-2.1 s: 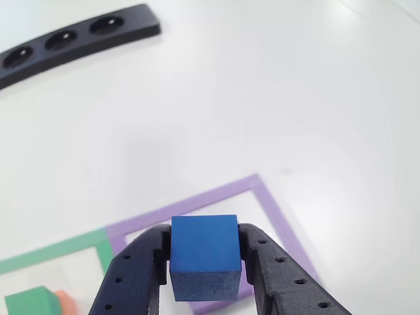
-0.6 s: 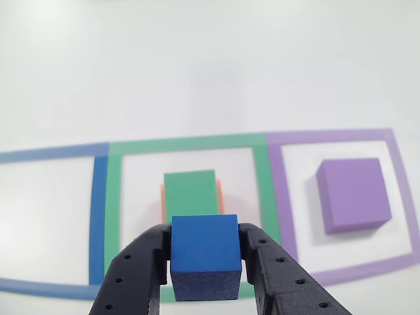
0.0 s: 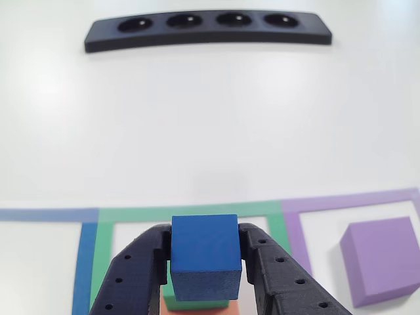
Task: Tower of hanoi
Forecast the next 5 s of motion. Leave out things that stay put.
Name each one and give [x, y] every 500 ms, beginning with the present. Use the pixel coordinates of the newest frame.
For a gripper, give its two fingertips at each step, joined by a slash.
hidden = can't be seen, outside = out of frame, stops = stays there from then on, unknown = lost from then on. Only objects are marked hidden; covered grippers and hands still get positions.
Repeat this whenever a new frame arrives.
small blue cube: [205, 257] [205, 257] [205, 257] [205, 257] [205, 257] [205, 258] [205, 294] [162, 281] [111, 261] [64, 246] hidden
large purple block: [385, 261] [404, 268] [409, 277] [413, 278] [416, 275] [417, 275] [411, 302] [351, 273] [278, 236] [205, 207] [163, 196]
black robot gripper: [168, 227]/[241, 226] [168, 227]/[241, 226] [168, 227]/[241, 226] [168, 227]/[241, 226] [163, 227]/[241, 226] [136, 228]/[240, 226] [104, 229]/[240, 226] [168, 229]/[240, 226] [176, 229]/[240, 226] [130, 229]/[240, 226] [90, 232]/[240, 226]

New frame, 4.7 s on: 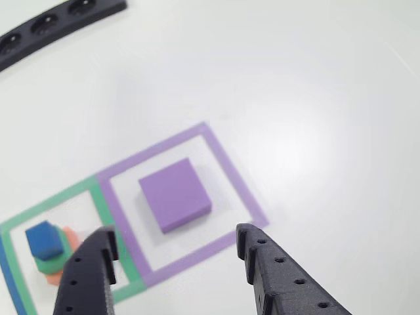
large purple block: [175, 195] [155, 196] [135, 197] [115, 198] [106, 217] [109, 230] [120, 247] [125, 254] [135, 252] [142, 253] [156, 254]
black robot gripper: [112, 228]/[240, 226] [75, 235]/[240, 226] [39, 242]/[240, 226] [3, 249]/[240, 226] [1, 250]/[240, 226] [0, 251]/[240, 226] [0, 251]/[240, 226] [2, 250]/[240, 226] [8, 247]/[240, 226] [23, 243]/[240, 226] [53, 236]/[240, 226]

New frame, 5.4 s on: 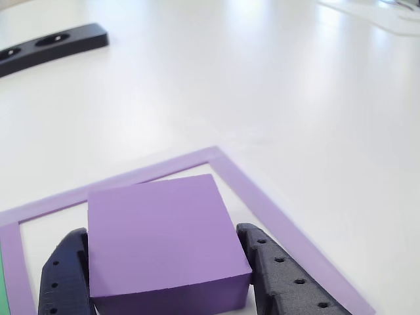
small blue cube: hidden hidden hidden hidden hidden hidden [232, 209] [304, 207] [362, 269] hidden hidden

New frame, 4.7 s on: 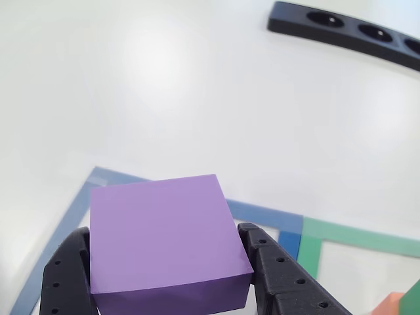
small blue cube: hidden hidden hidden hidden hidden hidden hidden hidden [214, 177] [188, 201] [157, 230]
large purple block: [169, 247] [169, 247] [169, 247] [169, 247] [166, 259] [164, 303] [145, 280] [121, 238] [97, 195] [55, 220] [9, 262]
black robot gripper: [86, 230]/[240, 226] [86, 230]/[240, 226] [86, 230]/[240, 226] [86, 230]/[240, 226] [73, 232]/[240, 226] [48, 237]/[240, 226] [86, 235]/[240, 226] [141, 233]/[240, 226] [196, 230]/[240, 226] [150, 231]/[240, 226] [79, 233]/[240, 226]

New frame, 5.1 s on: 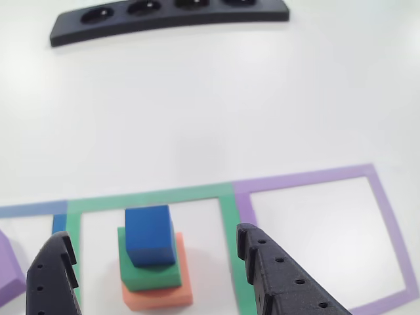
small blue cube: [150, 236] [163, 246] [172, 252] [174, 252] [183, 253] [201, 256] [206, 255] stops
large purple block: [0, 270] [0, 289] [0, 301] [0, 303] [0, 302] [0, 301] [8, 302] [28, 306] [69, 240] [156, 152] [177, 143]
black robot gripper: [64, 234]/[240, 226] [59, 234]/[240, 226] [55, 235]/[240, 226] [57, 235]/[240, 226] [85, 231]/[240, 226] [137, 227]/[240, 226] [167, 227]/[241, 226] stops

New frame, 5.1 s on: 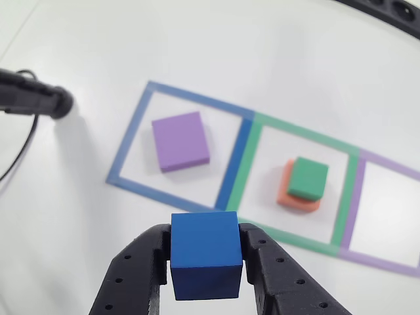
small blue cube: [206, 255] [206, 255] [206, 255] [206, 255] [206, 255] [197, 259] [174, 267] [152, 276] [116, 181] [82, 144] [37, 172]
large purple block: [181, 142] [184, 232] [209, 289] [210, 284] [211, 279] [204, 277] [184, 280] [165, 283] [126, 185] [91, 146] [48, 174]
black robot gripper: [167, 227]/[241, 226] [167, 227]/[241, 226] [167, 227]/[241, 226] [167, 227]/[241, 226] [167, 227]/[241, 226] [173, 227]/[241, 226] [188, 228]/[240, 226] [202, 229]/[240, 226] [205, 229]/[240, 226] [204, 229]/[240, 226] [144, 228]/[240, 226]

